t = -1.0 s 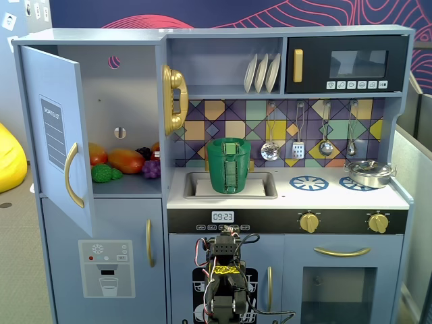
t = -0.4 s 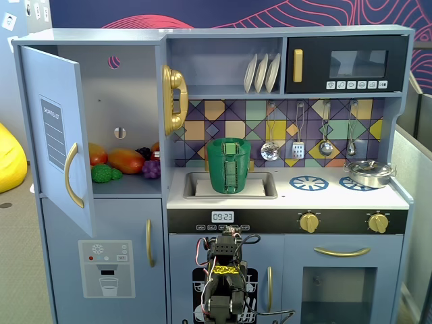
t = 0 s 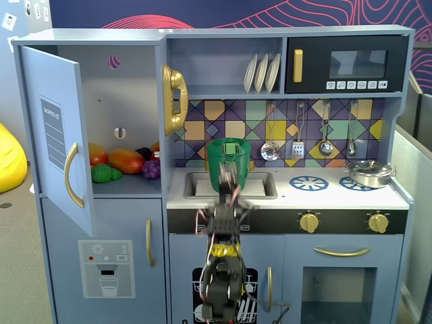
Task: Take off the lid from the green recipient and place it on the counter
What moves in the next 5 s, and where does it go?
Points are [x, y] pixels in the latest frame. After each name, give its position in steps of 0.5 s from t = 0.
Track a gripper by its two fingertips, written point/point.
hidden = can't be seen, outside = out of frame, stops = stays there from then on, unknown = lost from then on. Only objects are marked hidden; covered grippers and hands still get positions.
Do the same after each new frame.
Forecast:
green round lid: [229, 146] [229, 146] [229, 146] [229, 146] [229, 146] [238, 145] [281, 143] [311, 156] [310, 183] [306, 188] [305, 188]
black robot gripper: [233, 215]/[226, 215] [238, 167]/[225, 167] [241, 154]/[225, 154] [239, 152]/[225, 152] [237, 150]/[225, 150] [243, 148]/[233, 149] [282, 147]/[274, 149] [309, 160]/[301, 164] [313, 184]/[304, 188] [309, 179]/[299, 185] [283, 192]/[275, 197]

